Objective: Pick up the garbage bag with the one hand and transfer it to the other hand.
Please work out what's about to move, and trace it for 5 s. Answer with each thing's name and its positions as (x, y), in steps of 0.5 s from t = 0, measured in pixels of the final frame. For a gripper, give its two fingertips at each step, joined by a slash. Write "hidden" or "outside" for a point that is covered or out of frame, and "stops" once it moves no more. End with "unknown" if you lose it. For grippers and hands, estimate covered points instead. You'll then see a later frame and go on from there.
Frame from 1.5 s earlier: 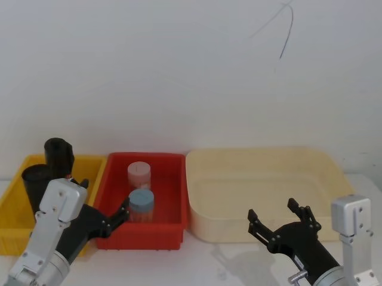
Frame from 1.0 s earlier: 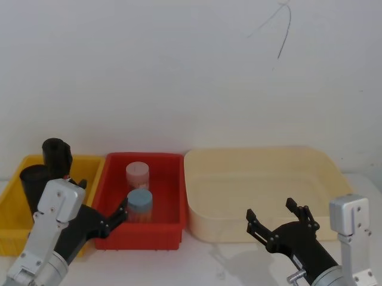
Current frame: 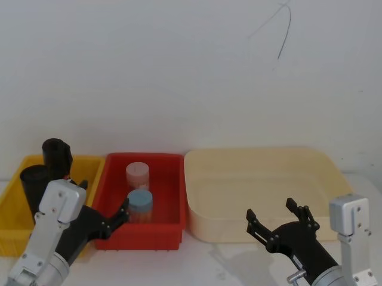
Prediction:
black garbage bag roll: (45, 200) (45, 200) (45, 200) (45, 200) (45, 200) (45, 200) (44, 199) (42, 195) (47, 174) (68, 140) (109, 135)
robot's left gripper: (92, 181)/(131, 200) (83, 198)/(122, 217) (53, 211)/(94, 226) (26, 205)/(68, 218) (18, 192)/(59, 205) (18, 180)/(58, 192) (26, 175)/(61, 186) (34, 176)/(56, 182) (37, 153)/(57, 160) (62, 107)/(83, 115) (109, 95)/(128, 103)

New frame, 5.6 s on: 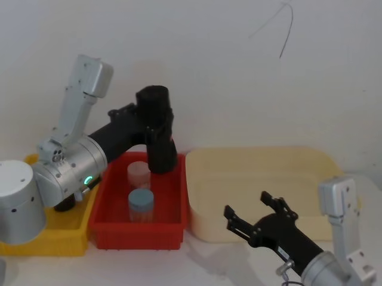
black garbage bag roll: (158, 129) (170, 137) (179, 144) (186, 148) (191, 150) (194, 152) (195, 152) (197, 152) (199, 152) (198, 154) (197, 156)
robot's left gripper: (155, 102)/(172, 110) (171, 110)/(188, 119) (179, 116)/(196, 125) (187, 121)/(203, 129) (191, 121)/(207, 129) (195, 123)/(211, 132) (193, 127)/(209, 136) (192, 129)/(208, 138) (192, 129)/(208, 138) (191, 130)/(207, 139) (187, 135)/(203, 143)
robot's right gripper: (227, 207)/(262, 192) (208, 190)/(241, 179) (193, 182)/(226, 169) (182, 179)/(216, 160) (173, 186)/(207, 165) (179, 177)/(213, 161) (189, 170)/(222, 158) (196, 166)/(220, 158) (197, 166)/(221, 158) (197, 166)/(221, 158) (191, 172)/(213, 161)

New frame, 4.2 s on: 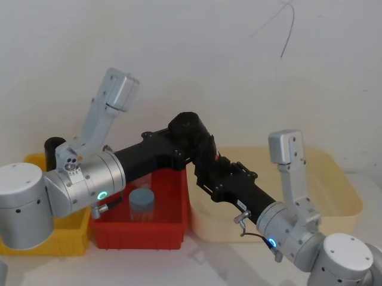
black garbage bag roll: (199, 152) (198, 155) (196, 157) (196, 159) (198, 158) (201, 157) (201, 158) (200, 159) (203, 156) (209, 149) (213, 146)
robot's left gripper: (192, 129)/(208, 138) (190, 132)/(206, 141) (187, 135)/(203, 143) (192, 132)/(208, 139) (198, 130)/(214, 138) (200, 129)/(216, 137) (200, 129)/(216, 137) (200, 129)/(216, 137) (197, 127)/(220, 139) (180, 125)/(212, 140) (152, 121)/(186, 133)
robot's right gripper: (198, 166)/(221, 158) (196, 168)/(219, 160) (187, 175)/(210, 163) (183, 182)/(205, 169) (180, 185)/(206, 170) (177, 188)/(209, 169) (179, 186)/(206, 170) (185, 183)/(201, 173) (186, 180)/(202, 171) (196, 168)/(213, 162) (203, 165)/(220, 160)

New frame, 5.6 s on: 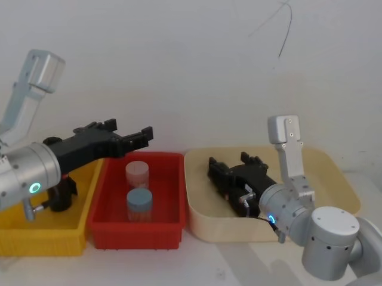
black garbage bag roll: (235, 189) (244, 190) stops
robot's left gripper: (120, 120)/(155, 131) (113, 120)/(148, 131) (110, 120)/(146, 130) stops
robot's right gripper: (213, 158)/(243, 153) (217, 155)/(251, 146) (198, 166)/(232, 150) (170, 191)/(201, 169) (155, 200)/(184, 176) (143, 206)/(171, 181) (132, 207)/(161, 183) (126, 204)/(156, 183) (123, 205)/(152, 185) (120, 205)/(149, 185) (124, 200)/(143, 188)

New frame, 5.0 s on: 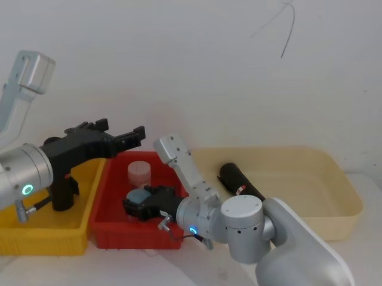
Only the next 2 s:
toothpick jar with blue lid: (138, 207) (149, 188) (185, 154) (202, 155) (206, 181)
robot's right gripper: (124, 200)/(143, 188) (135, 176)/(155, 166) (176, 130)/(197, 124) (206, 123)/(235, 117) (206, 134)/(239, 127)

